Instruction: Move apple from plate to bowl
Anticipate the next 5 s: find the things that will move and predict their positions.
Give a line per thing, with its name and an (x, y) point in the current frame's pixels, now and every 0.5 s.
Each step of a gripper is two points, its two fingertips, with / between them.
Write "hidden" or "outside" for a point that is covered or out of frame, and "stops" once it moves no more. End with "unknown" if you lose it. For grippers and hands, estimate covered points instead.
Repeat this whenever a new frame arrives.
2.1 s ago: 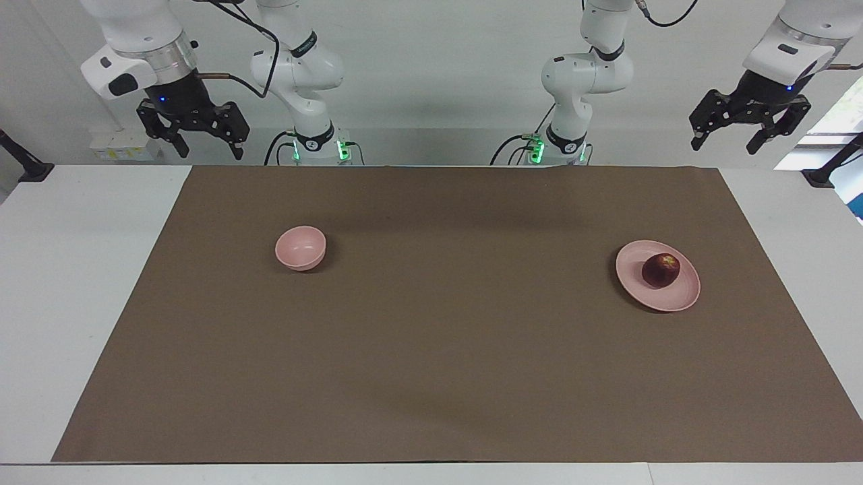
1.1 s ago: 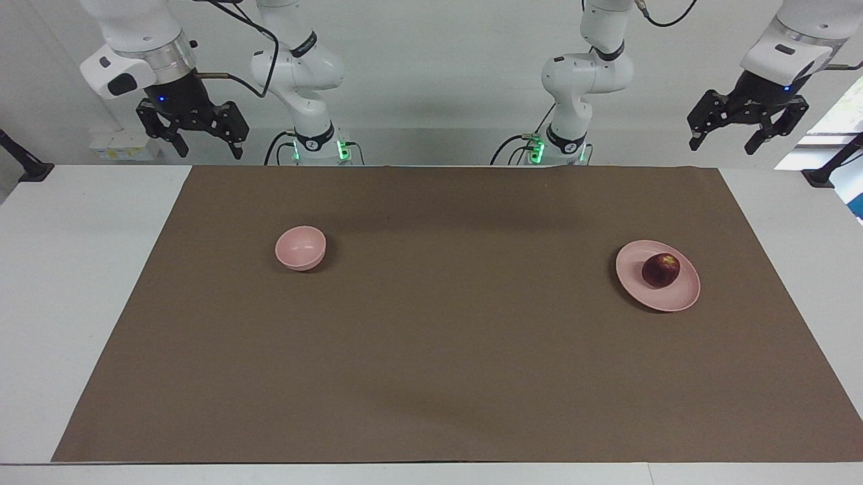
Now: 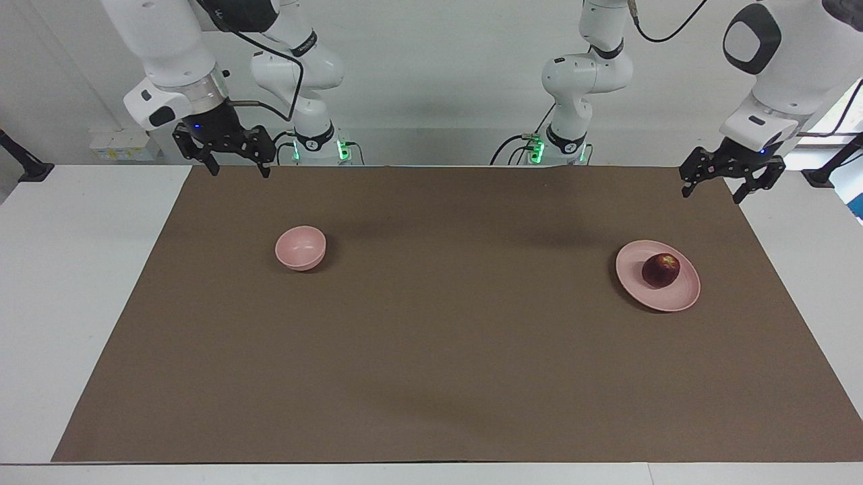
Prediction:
dark red apple: (661, 269) (661, 269) (661, 269) (661, 269) (660, 265) (643, 249) (587, 243) (530, 236) (501, 229) stops
robot's left gripper: (679, 207)/(725, 213) (657, 237)/(698, 243) (651, 264)/(690, 269) (647, 277)/(680, 281) (648, 272)/(678, 276) (594, 245)/(619, 253) (535, 237)/(555, 249) (496, 231)/(515, 244) (489, 228)/(508, 242) stops
robot's right gripper: (236, 178)/(283, 181) (296, 184)/(340, 189) (355, 195)/(396, 203) (408, 213)/(445, 223) (444, 210)/(474, 224) (464, 209)/(485, 230) (466, 213)/(481, 239) (477, 222)/(489, 251) (482, 220)/(494, 249) (486, 225)/(495, 247) (486, 225)/(495, 246)

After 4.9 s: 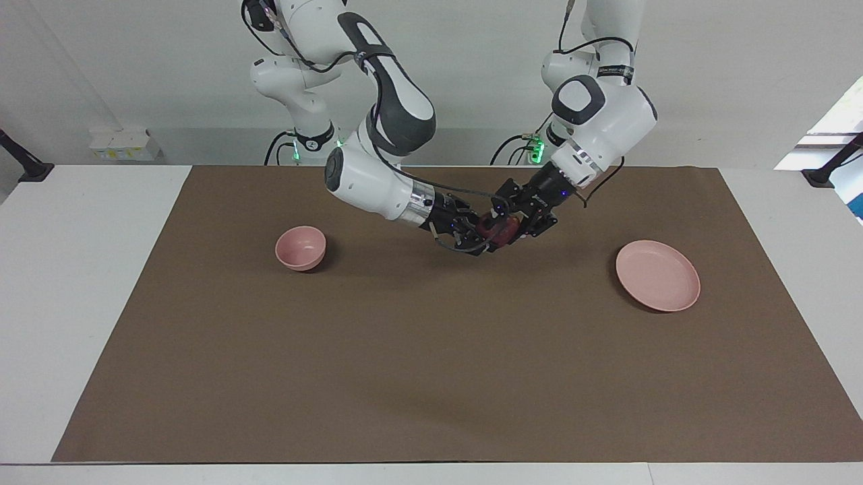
dark red apple: (499, 229) (495, 231) (473, 233) (423, 232) (358, 224) (303, 213) (293, 220) (298, 238) (299, 246) stops
robot's left gripper: (486, 228)/(505, 242) (489, 222)/(516, 242) (546, 225)/(578, 242) (599, 234)/(644, 246) (655, 196)/(706, 202) (685, 186)/(735, 187) (685, 184)/(734, 186) (685, 175)/(731, 178) (681, 173)/(727, 177) (683, 169)/(731, 174) (675, 169)/(724, 174)
robot's right gripper: (486, 225)/(495, 247) (483, 228)/(492, 248) (440, 233)/(457, 247) (378, 234)/(403, 240) (317, 221)/(348, 223) (286, 217)/(315, 218) (280, 224)/(306, 225) (289, 247)/(313, 248) (279, 249)/(316, 250) (249, 233)/(292, 232) (216, 197)/(264, 196)

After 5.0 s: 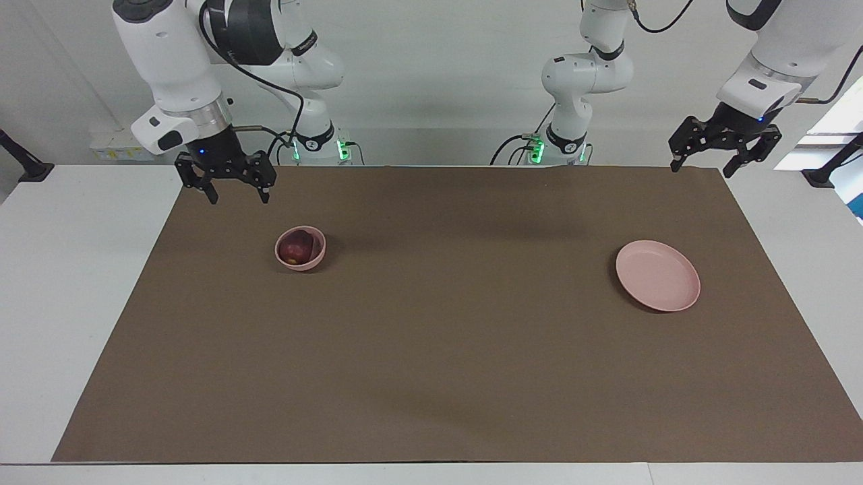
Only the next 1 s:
robot's right gripper: (215, 195)/(263, 194) (202, 163)/(253, 163) (202, 164)/(253, 164)

